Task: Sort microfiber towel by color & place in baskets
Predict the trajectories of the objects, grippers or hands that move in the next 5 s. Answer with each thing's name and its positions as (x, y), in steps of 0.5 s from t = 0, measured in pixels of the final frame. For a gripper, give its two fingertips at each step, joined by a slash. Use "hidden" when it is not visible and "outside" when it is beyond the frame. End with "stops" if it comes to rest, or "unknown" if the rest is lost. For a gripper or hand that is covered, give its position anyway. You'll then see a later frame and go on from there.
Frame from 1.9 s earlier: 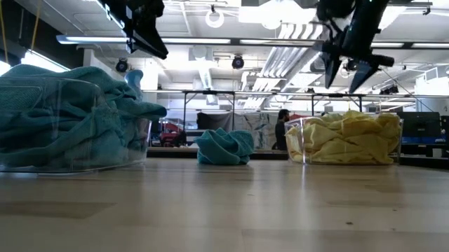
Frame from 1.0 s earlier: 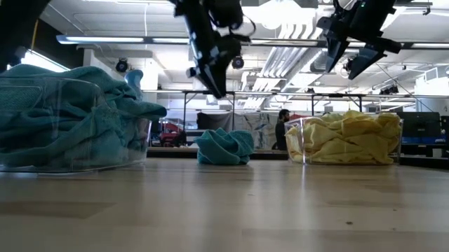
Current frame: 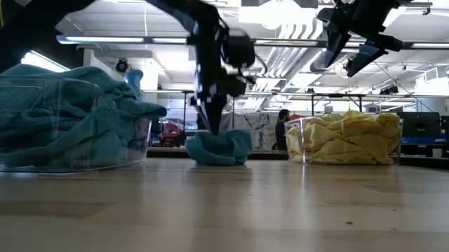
teal microfiber towel: (220, 147) (192, 101) (126, 55) (90, 37) (66, 27) (60, 40) (58, 59) (56, 81) (51, 109) (53, 119) (53, 106)
robot's left gripper: (212, 129)/(213, 129) (196, 19)/(196, 19) outside outside outside outside outside (65, 69)/(65, 69) (66, 121)/(66, 121) (74, 140)/(74, 140) (79, 96)/(79, 96)

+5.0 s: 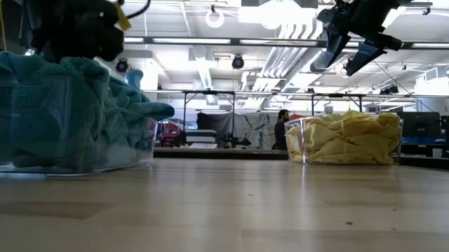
teal microfiber towel: (53, 106) (55, 94) (56, 94) (53, 94) (55, 93) (55, 93) (58, 90) (58, 90) (57, 90) (57, 100) (56, 117)
robot's left gripper: (79, 96)/(79, 96) (93, 44)/(93, 44) (74, 60)/(74, 59) (52, 82)/(60, 73) (85, 59)/(94, 49) (107, 95)/(117, 91) (112, 127)/(122, 126) (120, 79)/(129, 72) (114, 23)/(124, 11) (53, 77)/(68, 74) (52, 109)/(67, 108)

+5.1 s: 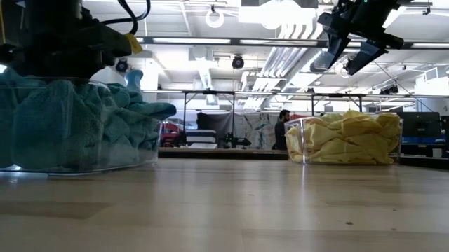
robot's left gripper: (52, 109)/(68, 108) (77, 61)/(91, 57) (112, 33)/(117, 27) (121, 34)/(121, 34) (108, 13)/(108, 13) (90, 7)/(90, 7) (75, 2)/(75, 2) (96, 30)/(96, 30) (108, 34)/(108, 34) (107, 46)/(107, 46) (107, 46)/(107, 46)
robot's right gripper: (327, 69)/(349, 74) (329, 69)/(351, 75) (329, 69)/(351, 77) (322, 87)/(342, 90) (297, 85)/(318, 93) (291, 81)/(313, 91) (291, 81)/(313, 91) (290, 80)/(312, 91) (292, 79)/(313, 90) (295, 76)/(312, 86) (313, 74)/(313, 74)

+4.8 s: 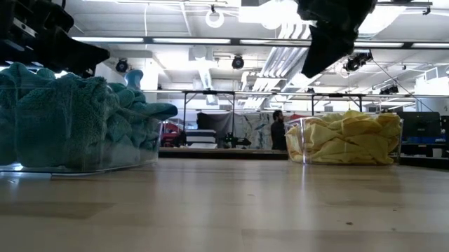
robot's right gripper: (304, 75)/(308, 78) (328, 82)/(328, 82) (345, 59)/(345, 59) (355, 59)/(355, 59) (357, 64)/(357, 64) stops

